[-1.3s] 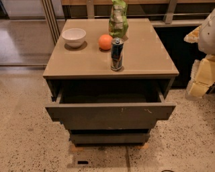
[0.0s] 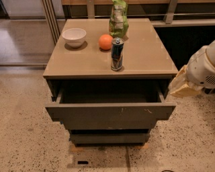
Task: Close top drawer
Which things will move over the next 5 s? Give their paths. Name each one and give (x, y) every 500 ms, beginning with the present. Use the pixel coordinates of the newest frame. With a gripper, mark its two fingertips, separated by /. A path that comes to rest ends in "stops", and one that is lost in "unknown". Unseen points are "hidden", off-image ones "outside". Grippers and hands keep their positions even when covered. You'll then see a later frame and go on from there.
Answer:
grey drawer: (110, 102) (110, 102) (110, 102) (110, 102) (110, 102) (110, 102) (110, 102) (110, 102) (110, 100) (110, 97) (110, 95)
robot gripper with yellow fingers: (169, 88)/(170, 93) (162, 97)/(163, 101) (154, 105)/(155, 108) (144, 112)/(145, 115) (133, 120)/(134, 123) (135, 120)/(135, 122) (136, 120)/(137, 122) (137, 114)/(137, 117) (136, 109)/(136, 111) (135, 104)/(136, 107) (135, 101)/(135, 103)

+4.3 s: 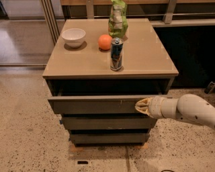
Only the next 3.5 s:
robot gripper with yellow fingers: (135, 105)/(136, 108) (135, 102)/(135, 104) (135, 99)/(135, 101) (135, 97)/(135, 99) (134, 96)/(134, 98) (136, 108)/(136, 110) (136, 112)/(136, 114) (136, 115)/(136, 117)

